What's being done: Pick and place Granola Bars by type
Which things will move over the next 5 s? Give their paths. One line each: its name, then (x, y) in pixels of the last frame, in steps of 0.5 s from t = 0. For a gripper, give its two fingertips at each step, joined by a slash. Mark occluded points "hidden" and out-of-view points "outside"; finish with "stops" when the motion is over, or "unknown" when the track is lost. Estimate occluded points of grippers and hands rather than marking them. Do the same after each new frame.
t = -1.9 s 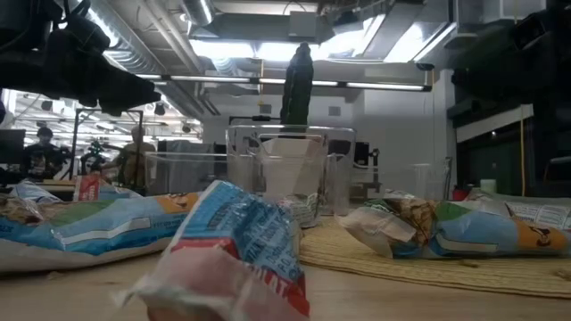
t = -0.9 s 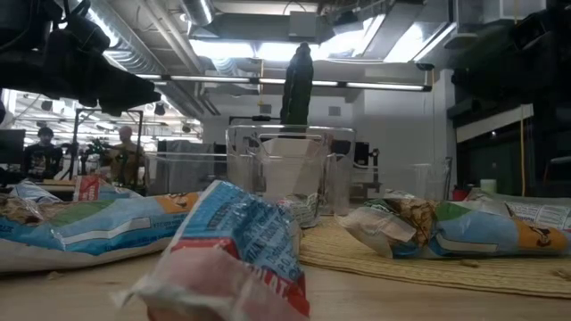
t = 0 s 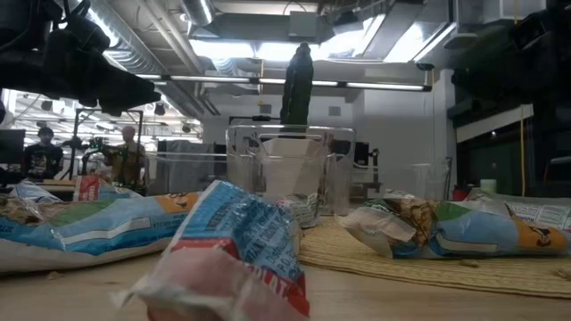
robot's right gripper: (471, 68)/(452, 81) (471, 68)/(452, 81) (471, 68)/(452, 81) (471, 68)/(452, 81) (471, 61)/(452, 75) (471, 63)/(452, 76) (473, 63)/(453, 78) (472, 33)/(453, 55) outside outside/(434, 17) (445, 60)/(439, 78)

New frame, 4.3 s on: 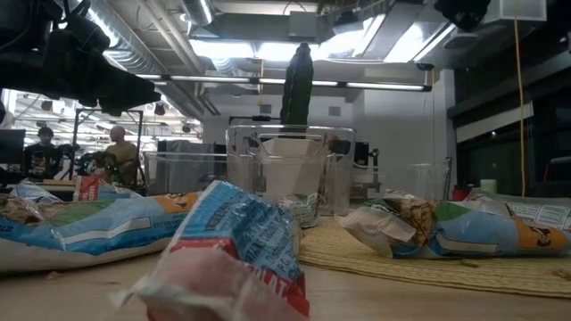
white, green and red granola bar: (524, 212) (524, 212) (524, 212) (524, 212) (524, 212) (524, 212) (525, 213) (526, 213) (524, 184) (500, 135) (467, 96)
robot's right gripper: outside/(437, 8) (448, 34)/(441, 56) (449, 123)/(448, 128) (509, 187)/(512, 182) (477, 179)/(489, 181) (475, 194)/(488, 195) (481, 208)/(495, 207) (478, 207)/(485, 207) (490, 198)/(490, 199) (432, 107)/(432, 108) (428, 96)/(428, 96)

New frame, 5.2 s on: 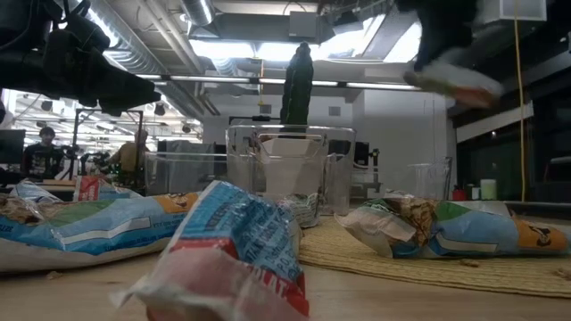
white, green and red granola bar: (454, 85) (396, 31) (380, 87) (379, 122) (382, 142) (386, 158) (385, 174) (377, 195) (375, 200) stops
robot's right gripper: (415, 70)/(415, 71) (382, 20)/(382, 20) (372, 76)/(372, 76) (367, 116)/(368, 115) (370, 134)/(370, 134) (375, 154)/(376, 154) (373, 154)/(375, 154) (372, 154)/(375, 153) (373, 152)/(376, 151) (378, 120)/(381, 120) (403, 104)/(405, 105)

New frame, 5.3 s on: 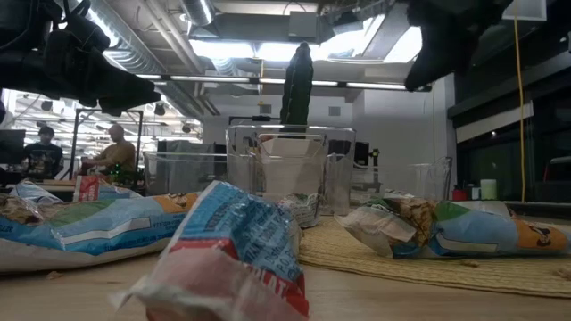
robot's right gripper: (405, 87)/(406, 90) (394, 39)/(393, 45) (409, 68)/(405, 72) (397, 114)/(393, 115) (388, 119)/(386, 121) (422, 115)/(416, 121) (433, 108)/(424, 124) (446, 97)/(435, 130) (426, 134)/(425, 147) (394, 151)/(401, 158) (388, 165)/(400, 169)

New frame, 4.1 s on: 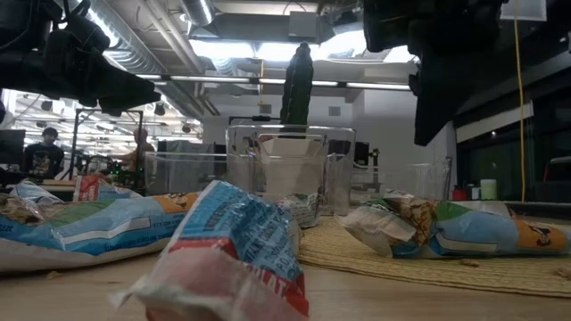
white and green granola bar: (449, 216) (449, 216) (449, 216) (449, 216) (453, 216) (456, 216) (479, 201) (506, 135) (501, 74) (475, 57) (421, 31)
robot's right gripper: (417, 131)/(417, 146) (389, 154)/(397, 161) (394, 175)/(406, 177) (387, 198)/(403, 202) (387, 210)/(403, 211) (386, 221)/(397, 221) (406, 222)/(407, 223) (429, 144)/(429, 144) (422, 68)/(422, 69) (407, 57)/(407, 58) outside

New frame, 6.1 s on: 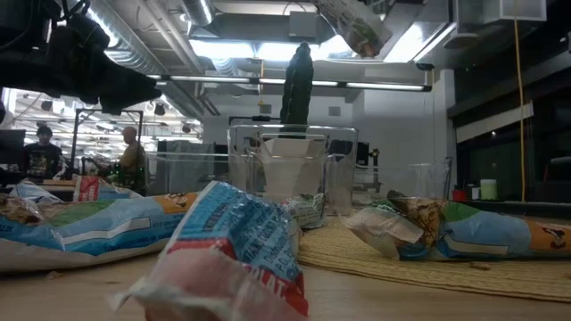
white and green granola bar: (352, 21) (352, 22) (349, 24) (333, 30) (314, 14) hidden hidden hidden hidden hidden hidden
robot's left gripper: (161, 95)/(155, 85) (163, 81)/(158, 68) (163, 73)/(156, 60) (167, 61)/(152, 43) (210, 8)/outside outside outside outside outside outside outside
robot's right gripper: outside outside outside (299, 3)/(299, 5) outside outside outside outside outside outside outside

